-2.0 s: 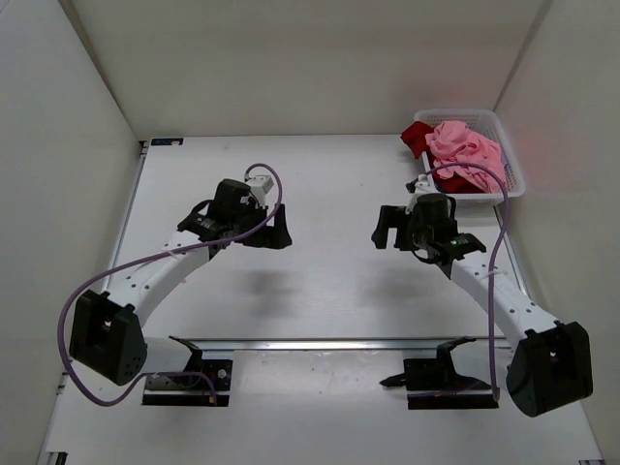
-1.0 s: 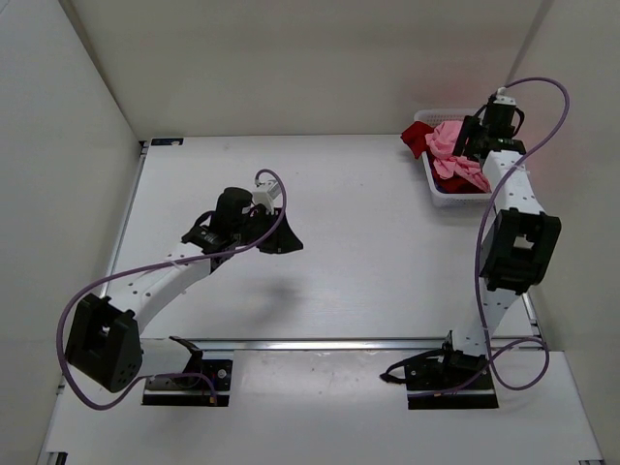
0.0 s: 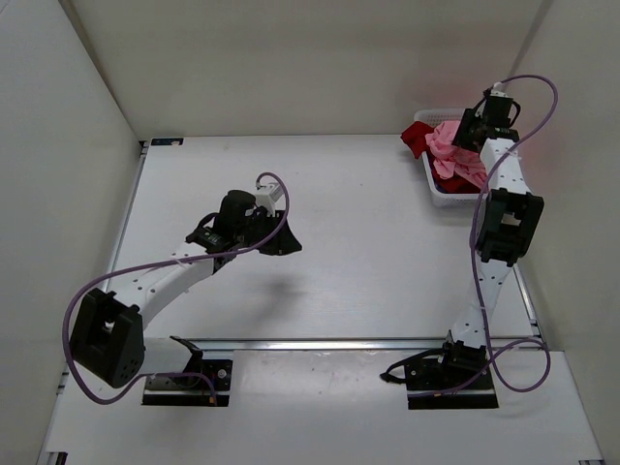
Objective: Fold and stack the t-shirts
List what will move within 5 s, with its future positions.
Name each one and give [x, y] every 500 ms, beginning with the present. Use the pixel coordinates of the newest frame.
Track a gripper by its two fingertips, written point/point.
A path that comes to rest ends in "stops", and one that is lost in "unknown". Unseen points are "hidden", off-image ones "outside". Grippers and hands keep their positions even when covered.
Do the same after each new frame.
pink t-shirt: [467, 155] [467, 154] [415, 191] [363, 228] [331, 252] [341, 249] [342, 249] [342, 245] [334, 230] [305, 218] [290, 222]
robot's left gripper: [294, 245]/[302, 247] [290, 240]/[299, 242] [290, 225]/[299, 226] [252, 198]/[261, 195] [254, 223]/[264, 220] [267, 259]/[282, 257] [258, 264]/[271, 260] [273, 247]/[273, 247] [272, 200]/[272, 200] [257, 165]/[257, 165] [247, 186]/[247, 186]
robot's right gripper: [457, 139]/[467, 142] [463, 140]/[463, 140] [460, 51]/[460, 51] [409, 81]/[409, 81] [405, 181]/[411, 181] [401, 222]/[401, 222] [394, 276]/[407, 281] [381, 285]/[386, 287] [382, 264]/[382, 264] [399, 258]/[399, 258] [336, 278]/[346, 278]

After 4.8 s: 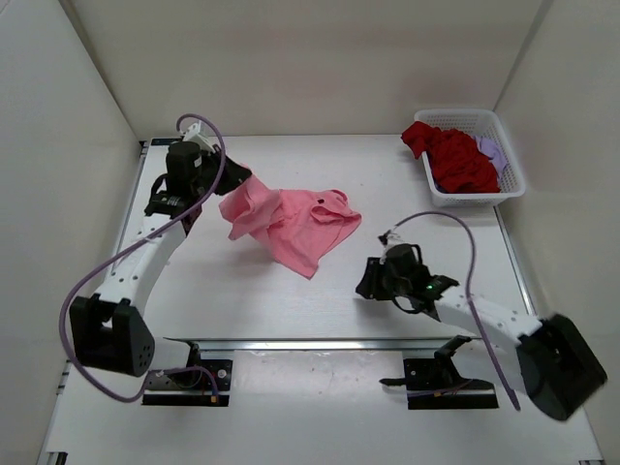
pink t-shirt: [291, 220] [289, 227] [295, 219] [293, 218] [291, 227] [295, 233] [295, 233] [296, 233] [300, 236] [304, 241] [305, 242]
robot's left gripper: [248, 171]/[248, 171] [245, 190]/[245, 190] [246, 190]/[246, 190] [232, 155]/[232, 155] [238, 155]/[242, 153] [211, 209]/[227, 199] [205, 224]/[215, 213] [215, 211]/[215, 211] [211, 184]/[211, 184] [217, 171]/[217, 171] [226, 179]/[226, 179]
robot's right gripper: [357, 288]/[364, 288] [316, 262]/[326, 261] [319, 254]/[319, 254] [349, 223]/[349, 223] [380, 277]/[380, 277] [377, 266]/[377, 266] [373, 274]/[373, 274] [373, 273]/[373, 273] [359, 316]/[360, 316] [354, 329]/[367, 327] [357, 292]/[370, 294]

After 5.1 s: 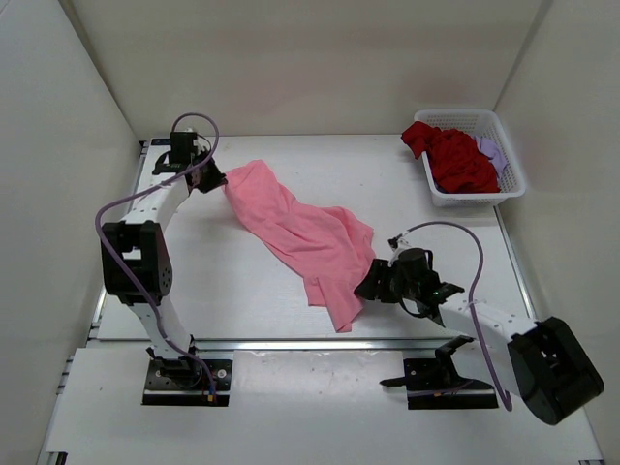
pink t-shirt: [305, 242] [283, 230] [283, 253] [283, 253] [283, 252] [287, 252] [289, 252] [299, 222] [308, 189] [302, 183] [299, 131]
robot's left gripper: [226, 180]/[226, 180] [197, 162]/[197, 162] [197, 161]/[197, 161] [215, 174]/[215, 174] [216, 190]/[216, 190] [224, 187]/[224, 187] [221, 185]/[221, 185] [223, 170]/[223, 170] [165, 100]/[165, 100] [202, 122]/[202, 122] [152, 73]/[152, 73]
robot's right gripper: [356, 291]/[366, 292] [342, 267]/[342, 267] [361, 272]/[361, 272] [365, 234]/[376, 235] [359, 312]/[367, 311] [352, 315]/[362, 313] [355, 313]/[356, 312] [370, 253]/[370, 253] [422, 102]/[422, 102] [384, 95]/[384, 95] [446, 61]/[446, 61]

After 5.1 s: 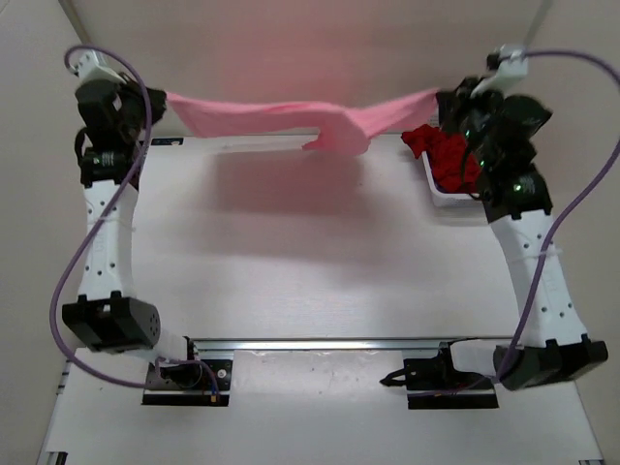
pink t-shirt: [298, 120] [297, 211] [297, 221] [296, 212] [295, 208] [294, 205] [294, 203] [294, 203] [294, 203] [296, 206] [307, 219]
robot's left gripper: [160, 93]/[160, 93] [188, 239]/[188, 239] [194, 256]/[194, 256] [195, 250]/[195, 250] [189, 239]/[189, 239] [189, 233]/[189, 233] [187, 234]/[189, 230] [196, 222]/[199, 216] [238, 235]/[241, 231] [234, 243]/[237, 239] [226, 255]/[228, 252]
robot's right gripper: [439, 93]/[439, 93] [405, 260]/[405, 260] [395, 277]/[395, 277] [385, 210]/[385, 210] [383, 198]/[383, 198] [384, 191]/[384, 191] [378, 177]/[378, 177] [377, 180]/[379, 181] [393, 237]/[401, 240] [398, 228]/[398, 228] [412, 268]/[412, 268]

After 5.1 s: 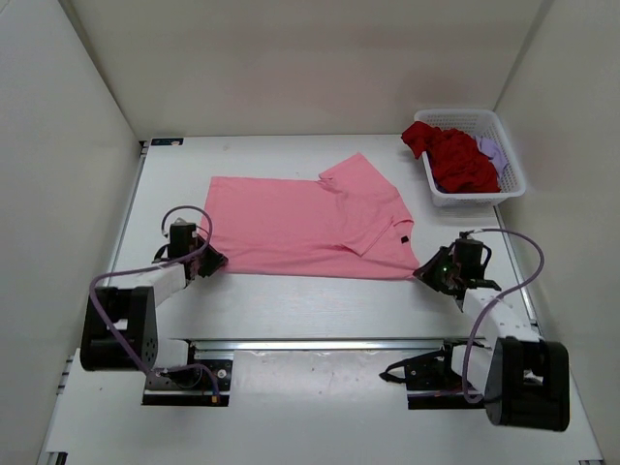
pink t-shirt: [310, 223] [310, 223] [310, 224] [310, 224] [310, 224] [310, 224] [310, 224] [310, 224] [310, 225] [310, 234] [309, 242]
robot's left gripper: [222, 263]/[226, 258] [251, 232]/[257, 229] [268, 259]/[276, 257] [266, 258]/[273, 256] [263, 259]/[271, 256] [263, 259]/[271, 256] [263, 261]/[270, 259] [264, 261]/[271, 258] [249, 260]/[255, 256] [238, 277]/[243, 272] [242, 242]/[251, 235]
robot's right gripper: [415, 272]/[416, 273] [381, 247]/[381, 247] [359, 248]/[364, 249] [359, 246]/[364, 248] [358, 241]/[364, 242] [359, 248]/[363, 248] [355, 239]/[355, 239] [334, 211]/[341, 212] [346, 264]/[346, 264] [347, 279]/[347, 279] [344, 257]/[345, 257]

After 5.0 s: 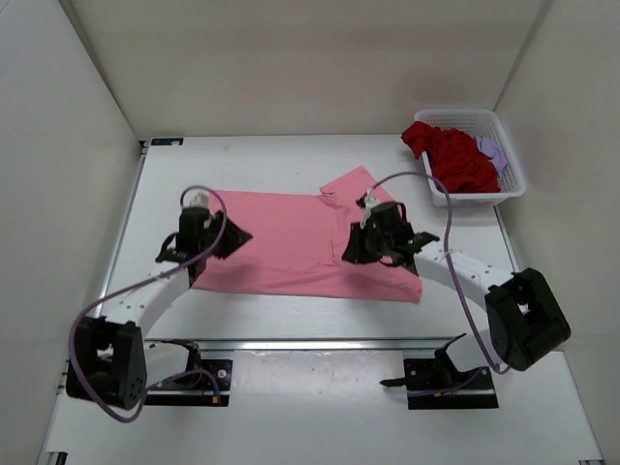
robot's left gripper: [242, 242]/[251, 235] [214, 185]/[218, 183] [201, 188]/[209, 185] [208, 190]/[214, 188] [211, 190]/[214, 189] [204, 195]/[218, 190] [217, 189]/[217, 188] [214, 196]/[215, 196] [220, 188]/[220, 188] stops
robot's right gripper: [344, 257]/[344, 257] [342, 200]/[342, 200] [347, 200]/[347, 200] [343, 202]/[343, 202] [354, 192]/[355, 192] [365, 181]/[366, 181] [365, 182]/[366, 182] [373, 166]/[377, 167] [361, 164]/[371, 164] [359, 169]/[359, 169] [368, 164]/[368, 164]

